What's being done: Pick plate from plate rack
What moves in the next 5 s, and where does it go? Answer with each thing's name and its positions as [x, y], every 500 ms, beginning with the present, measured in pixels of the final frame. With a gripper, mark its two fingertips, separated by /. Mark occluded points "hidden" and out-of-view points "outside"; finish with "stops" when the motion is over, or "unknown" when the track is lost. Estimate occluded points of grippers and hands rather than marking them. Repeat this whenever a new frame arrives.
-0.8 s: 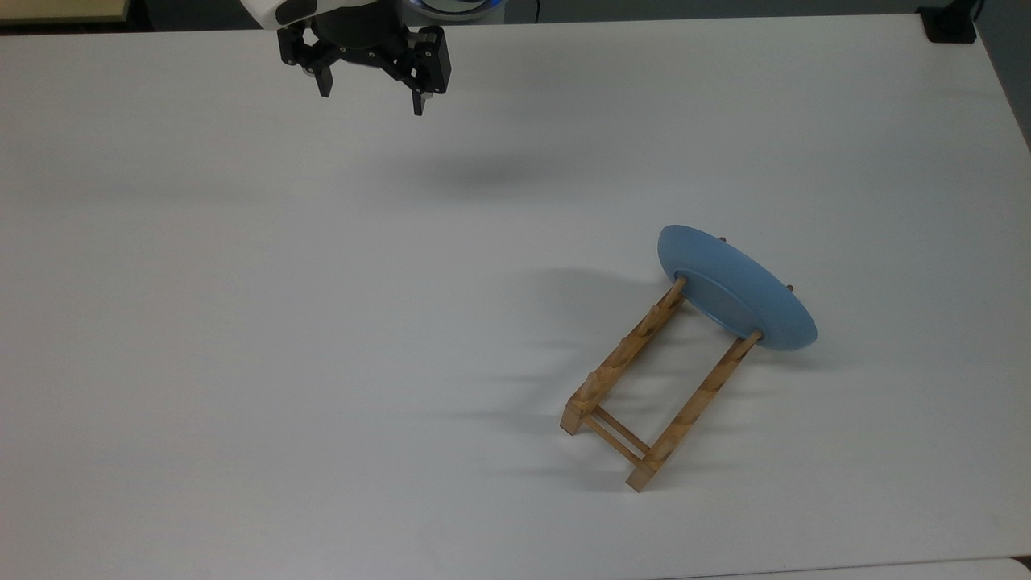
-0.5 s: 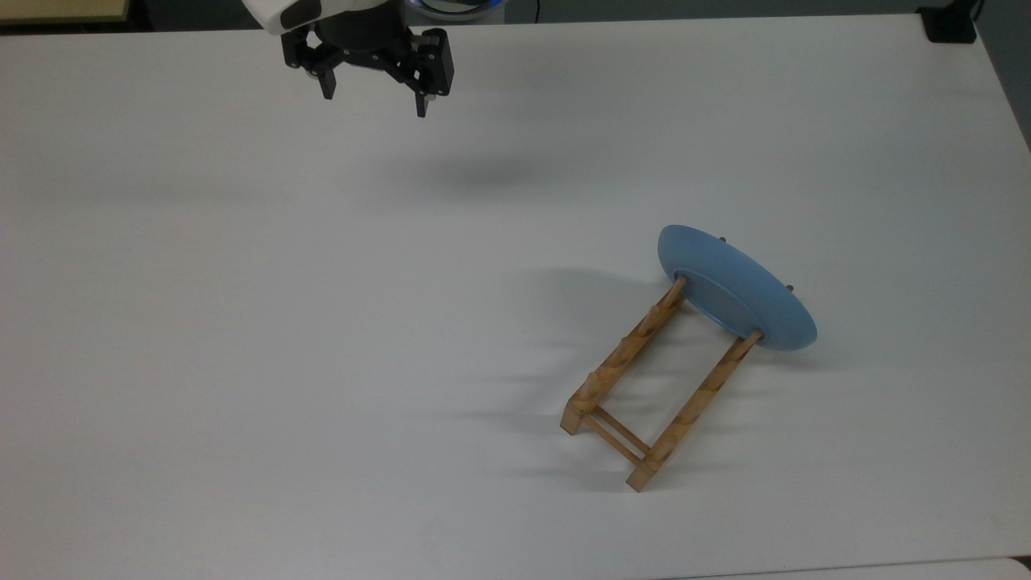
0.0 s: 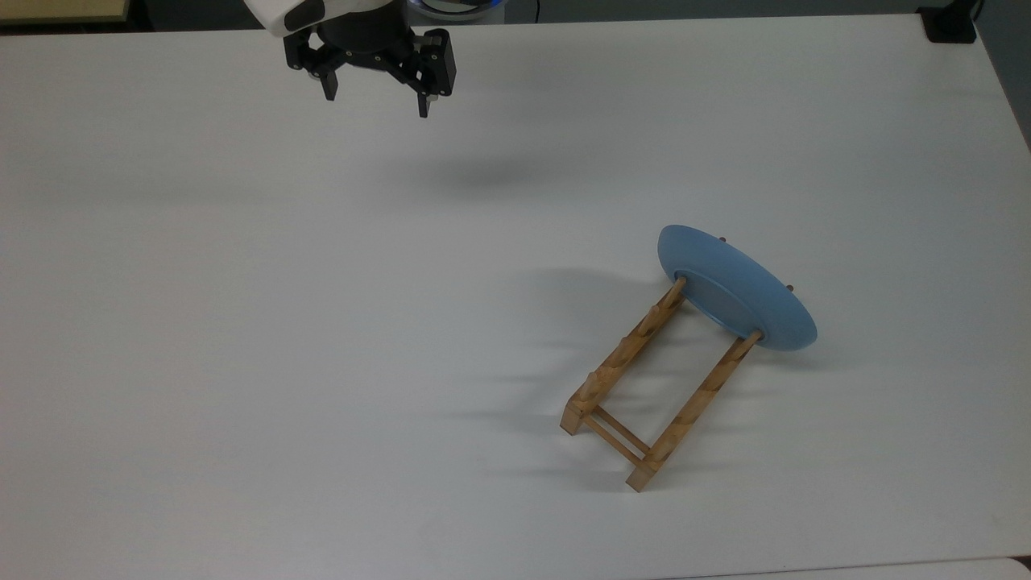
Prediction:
gripper: [335, 94]/[420, 110] [335, 95]/[420, 109] [337, 105]/[423, 118] [338, 106]/[423, 119] [343, 107]/[429, 119] [406, 120]/[500, 123] [562, 175]/[644, 166] [652, 205]/[708, 197] [675, 248]/[714, 243] [701, 247]/[725, 244] [699, 254]/[718, 251]

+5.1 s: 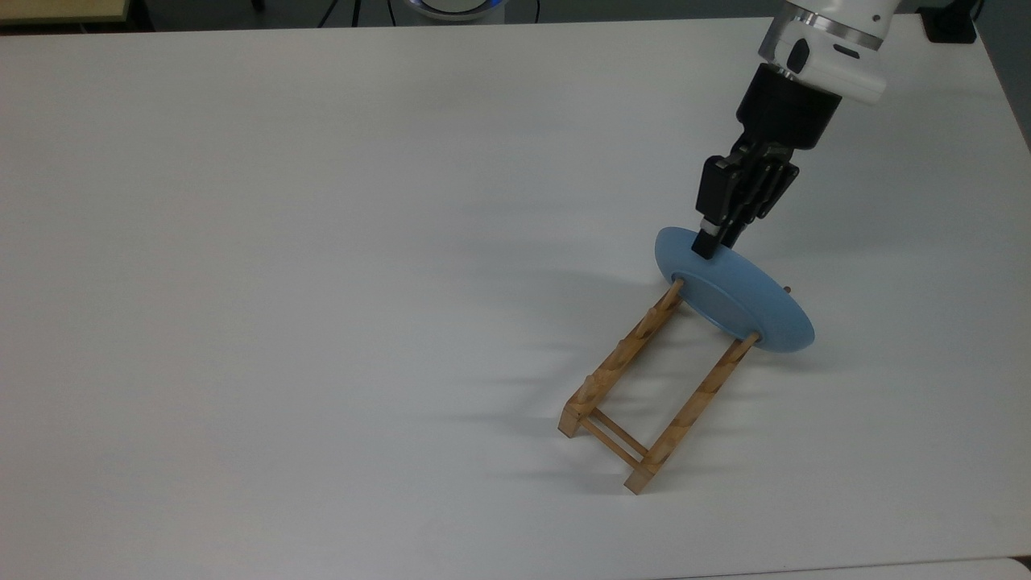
blue plate: [735, 290] [740, 287] [742, 285] [750, 277] [764, 254] [750, 228] [589, 213] [444, 184] [419, 212] [375, 203] [368, 202]
gripper: [704, 254]/[720, 252] [720, 252]/[724, 251] [723, 251]/[727, 251] [727, 242]/[731, 242] [730, 209]/[735, 210] [668, 172]/[676, 173] [494, 177]/[502, 177] [352, 170]/[358, 169] [340, 209]/[345, 208] [298, 204]/[301, 204] [261, 203]/[302, 197]

